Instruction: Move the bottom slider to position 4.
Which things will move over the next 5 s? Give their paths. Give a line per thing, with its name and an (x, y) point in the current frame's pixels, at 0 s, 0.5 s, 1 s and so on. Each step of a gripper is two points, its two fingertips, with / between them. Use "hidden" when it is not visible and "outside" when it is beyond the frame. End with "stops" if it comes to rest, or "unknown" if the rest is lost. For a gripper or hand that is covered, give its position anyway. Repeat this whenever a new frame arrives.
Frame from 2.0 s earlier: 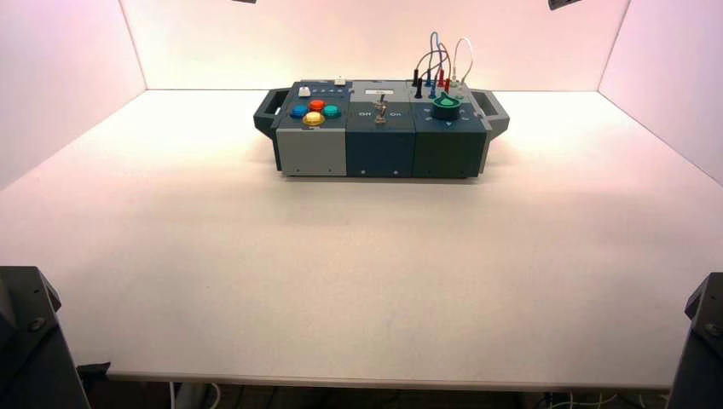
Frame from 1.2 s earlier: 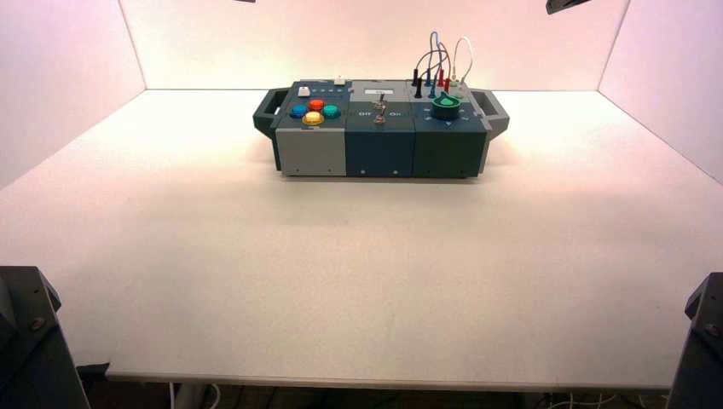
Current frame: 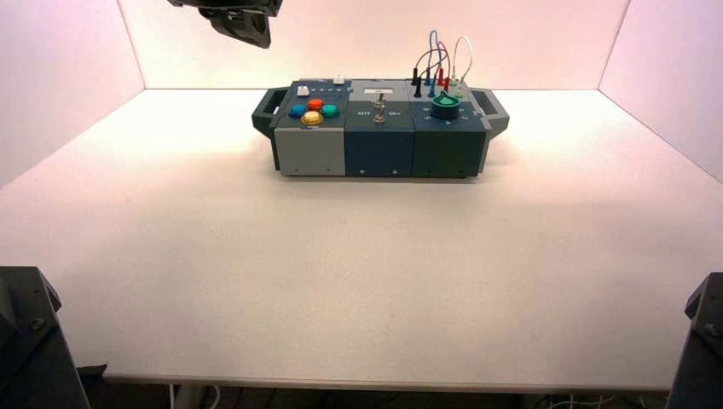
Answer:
white slider knob: (304, 92) (304, 92) (304, 92) (304, 92) (307, 91) (310, 91) (314, 90) (321, 90) (324, 90) stops
robot's left gripper: (259, 42)/(259, 42) (265, 63)/(265, 63) (274, 78)/(274, 78) (280, 79)/(280, 79) (292, 82)/(292, 82) (294, 88)/(294, 88) (304, 85)/(304, 85) (310, 88)/(310, 88) (314, 87)/(314, 87) stops

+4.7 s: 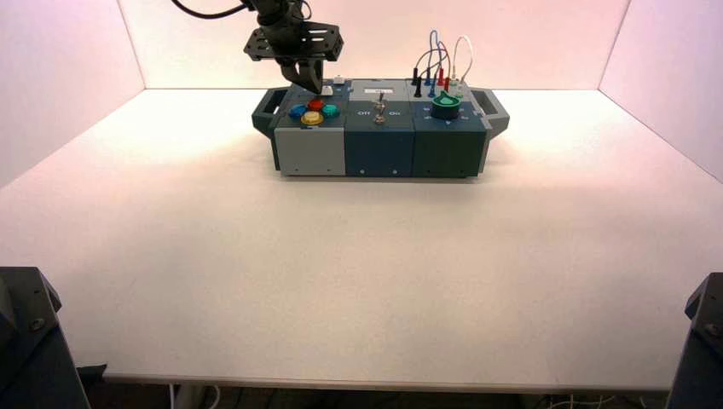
robot's left gripper: (317, 88)/(317, 88) (318, 89)/(318, 89) (318, 90)/(318, 90) (309, 87)/(309, 87) (286, 83)/(286, 83) (283, 78)/(283, 78) (305, 80)/(305, 80) (312, 88)/(313, 88) (318, 88)/(318, 88) stops

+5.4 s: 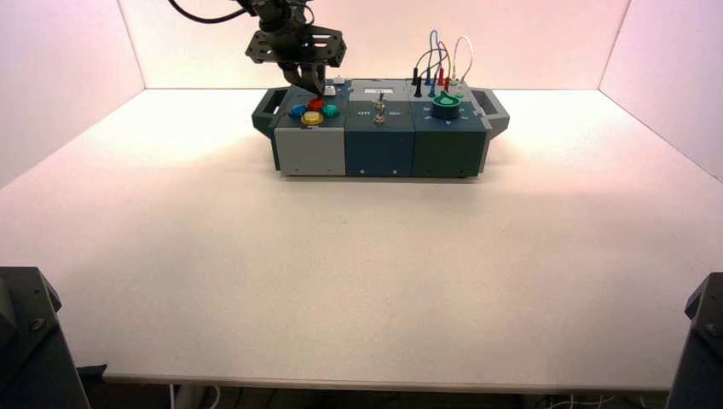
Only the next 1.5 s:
robot's left gripper: (320, 90)/(320, 90) (318, 91)/(318, 91) (300, 88)/(300, 88) unknown

